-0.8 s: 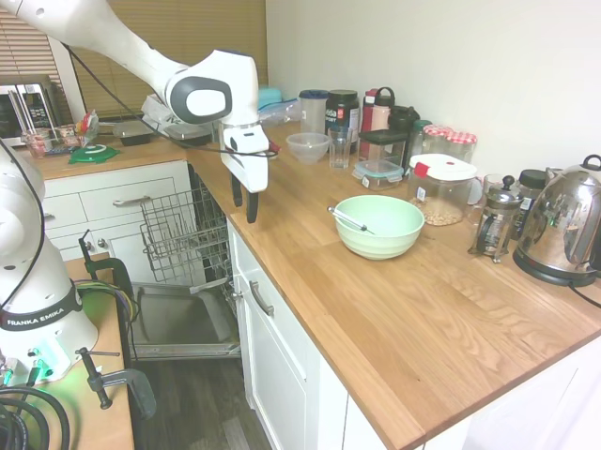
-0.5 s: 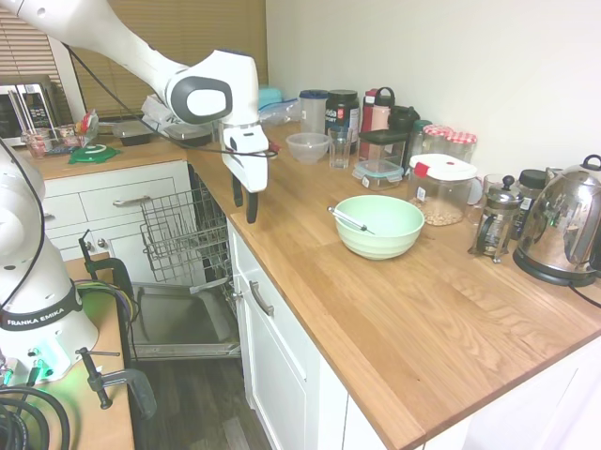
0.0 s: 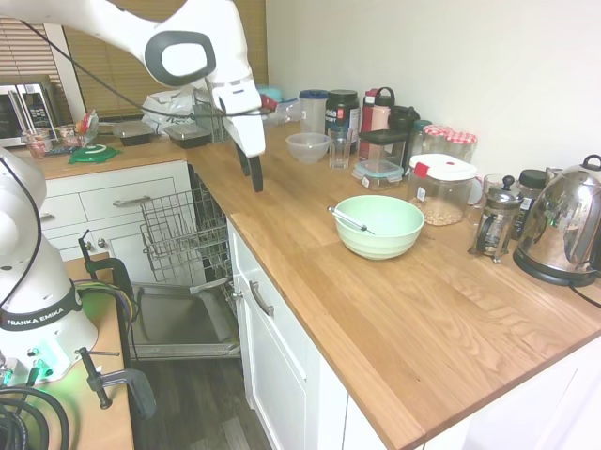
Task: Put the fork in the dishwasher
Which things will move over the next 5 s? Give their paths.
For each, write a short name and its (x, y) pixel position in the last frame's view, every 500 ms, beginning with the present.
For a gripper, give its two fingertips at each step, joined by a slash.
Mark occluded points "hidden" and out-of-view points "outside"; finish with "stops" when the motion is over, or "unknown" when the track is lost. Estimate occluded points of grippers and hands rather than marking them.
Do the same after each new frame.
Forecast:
metal fork: (354, 222) (354, 222) (354, 222) (354, 222) (354, 222) (355, 223) (356, 224) (343, 198) (298, 159) (204, 133) (155, 140)
gripper: (264, 182)/(254, 169) (313, 185)/(303, 168) (358, 209)/(346, 188) (356, 224)/(344, 204) (354, 223)/(345, 207) (350, 222)/(346, 215) (349, 218)/(348, 218) (342, 198)/(341, 197) (303, 156)/(303, 156) (208, 131)/(208, 131) (148, 133)/(148, 133)

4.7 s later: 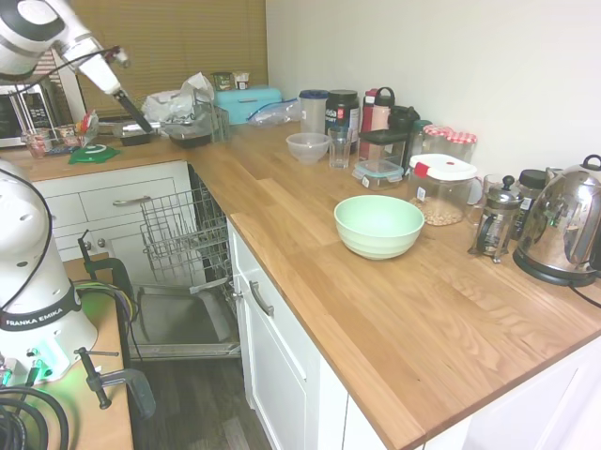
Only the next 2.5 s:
metal fork: (152, 126) (158, 153) (164, 181) (170, 207) (176, 226) (180, 238)
gripper: (154, 128)/(154, 128) (145, 138)/(145, 138) (135, 180)/(135, 180) (168, 202)/(168, 202) (167, 189)/(167, 189) (171, 182)/(171, 183)

